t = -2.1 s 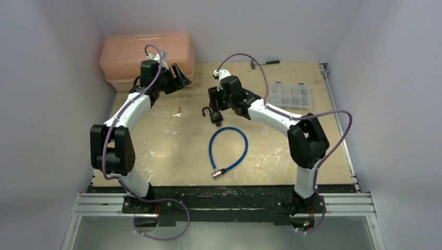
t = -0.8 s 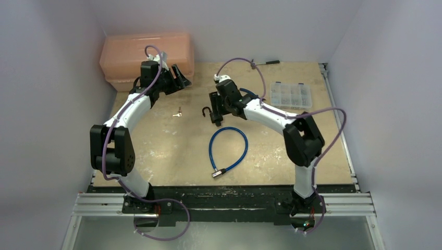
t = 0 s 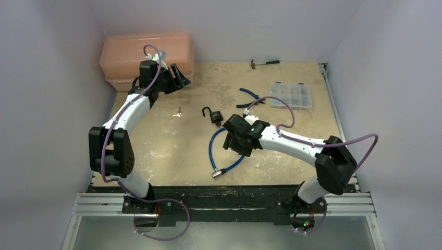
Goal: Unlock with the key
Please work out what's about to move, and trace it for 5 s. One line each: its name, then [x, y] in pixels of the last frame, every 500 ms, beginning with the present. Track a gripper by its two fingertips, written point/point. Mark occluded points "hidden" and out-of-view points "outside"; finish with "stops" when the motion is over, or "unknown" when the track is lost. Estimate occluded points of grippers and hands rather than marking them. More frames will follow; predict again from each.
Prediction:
blue cable lock: [229, 151] [229, 151] [228, 150] [225, 152] [225, 143] [226, 130] stops
black padlock: [213, 116] [213, 116] [213, 116] [213, 116] [213, 114] [210, 105] stops
robot's left gripper: [180, 85]/[189, 82] [180, 85]/[189, 82] [180, 85]/[189, 82] [180, 85]/[189, 82] [180, 85]/[189, 82] [180, 85]/[189, 82] [180, 85]/[188, 82] [177, 91]/[186, 88] [180, 107]/[191, 107] [176, 111]/[186, 112] [180, 111]/[182, 111]
robot's right gripper: [227, 147]/[240, 152] [230, 158]/[240, 161] [232, 160]/[241, 163] [236, 161]/[238, 162] [241, 146]/[242, 147] [243, 131]/[244, 132] [234, 122]/[251, 127] [246, 126]/[264, 131] [250, 131]/[269, 135] stops

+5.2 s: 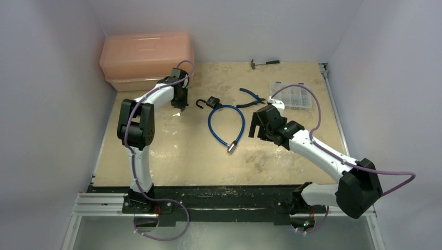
small silver keys: [178, 113] [192, 112] [200, 105] [211, 108] [223, 111] [227, 113] [229, 114] [229, 113] [227, 112] [231, 109] [236, 104]
robot's left gripper: [184, 109]/[184, 109] [196, 111]/[196, 111] [202, 103]/[202, 103] [218, 103]/[218, 104] [224, 106]/[224, 106] [227, 107]/[227, 107] [229, 110]/[229, 110] [230, 110]/[230, 110] [230, 110]/[230, 110] [226, 106]/[233, 114] [229, 97]/[233, 104]
robot's right gripper: [252, 132]/[271, 136] [249, 129]/[267, 132] [242, 123]/[258, 126] [237, 108]/[250, 117] [232, 108]/[242, 116] [230, 106]/[238, 114] [230, 102]/[239, 110] [231, 104]/[235, 108] [232, 105]/[232, 105] [233, 108]/[233, 108] [241, 96]/[241, 96]

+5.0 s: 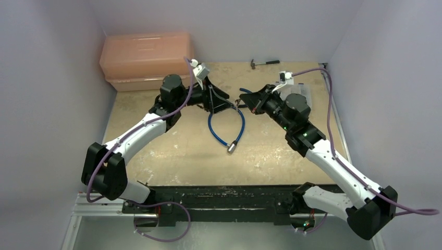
small silver keys: [236, 104] [236, 101] [235, 101] [235, 102] [234, 102] [233, 103] [233, 102] [233, 102] [232, 102] [228, 97] [209, 128]
robot's left gripper: [229, 97]/[233, 104] [232, 95]/[231, 102] [232, 96]/[232, 102] [232, 98]/[232, 101] [233, 99]/[233, 102] [234, 100]/[234, 103] [234, 102]/[234, 103] [234, 102]/[234, 103] [234, 99]/[235, 99] [227, 97]/[228, 97] [208, 128]/[209, 127]
robot's right gripper: [241, 95]/[241, 95] [241, 91]/[241, 91] [240, 91]/[240, 91] [239, 92]/[239, 92] [238, 92]/[238, 92] [237, 92]/[237, 92] [237, 93]/[237, 93] [237, 93]/[237, 93] [236, 96]/[249, 96] [246, 100]/[261, 108] [245, 122]/[261, 132]

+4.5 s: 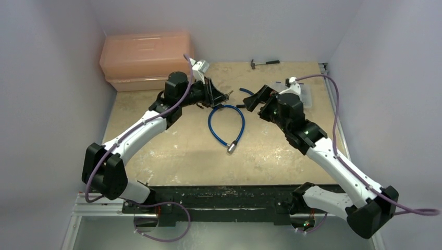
blue cable lock: [227, 128] [227, 128] [227, 128] [227, 128] [227, 128] [227, 128] [228, 129] [238, 132] [247, 134] stops
small silver keys: [228, 97] [209, 128] [204, 135] [195, 133] [190, 135] [191, 134] [194, 135] [205, 145] [220, 157] [232, 165] [234, 167]
robot's left gripper: [227, 97]/[228, 97] [208, 127]/[209, 127] [204, 137]/[205, 137] [191, 132]/[193, 132] [187, 137]/[188, 137] [188, 136]/[189, 136] [190, 137]/[191, 137] [202, 144]/[203, 144] [221, 159]/[222, 159] [232, 166]/[233, 166] [234, 167]/[234, 167]
robot's right gripper: [246, 99]/[261, 108] [245, 122]/[261, 132] [236, 134]/[251, 142] [230, 136]/[243, 143] [231, 141]/[240, 145] [235, 143]/[236, 143] [236, 141]/[237, 141] [247, 151]/[248, 152] [252, 151]/[253, 153] stops

